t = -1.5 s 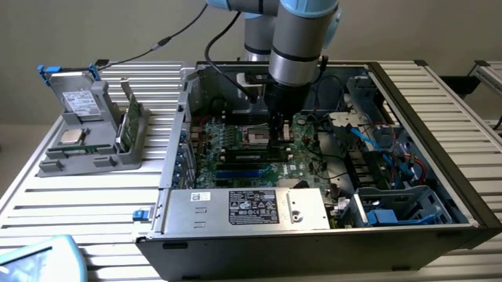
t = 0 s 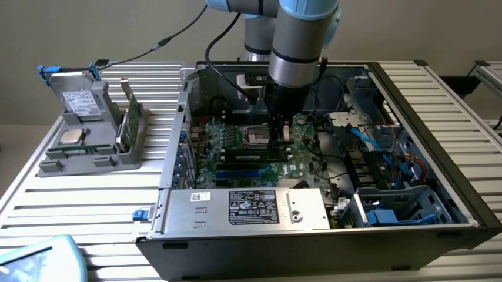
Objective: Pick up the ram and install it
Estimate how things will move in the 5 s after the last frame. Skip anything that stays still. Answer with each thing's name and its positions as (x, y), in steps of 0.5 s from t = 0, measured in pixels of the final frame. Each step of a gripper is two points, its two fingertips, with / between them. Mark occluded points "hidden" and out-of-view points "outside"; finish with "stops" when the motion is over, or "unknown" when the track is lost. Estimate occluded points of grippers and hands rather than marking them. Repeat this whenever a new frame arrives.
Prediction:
gripper: (272, 151)/(273, 151) (273, 151)/(273, 151) (273, 151)/(273, 151) (272, 151)/(273, 151) (271, 150)/(271, 150) (267, 148)/(267, 148) (264, 146)/(264, 146) (260, 145)/(260, 145) (256, 145)/(256, 145) (250, 146)/(250, 146) (245, 146)/(245, 146)

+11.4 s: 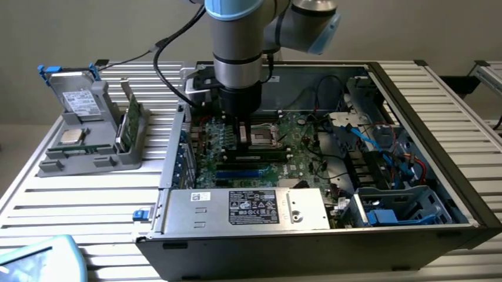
gripper: (242, 149)/(242, 149) (246, 149)/(246, 149) (250, 149)/(250, 149) (253, 149)/(253, 149) (255, 149)/(255, 149) stops

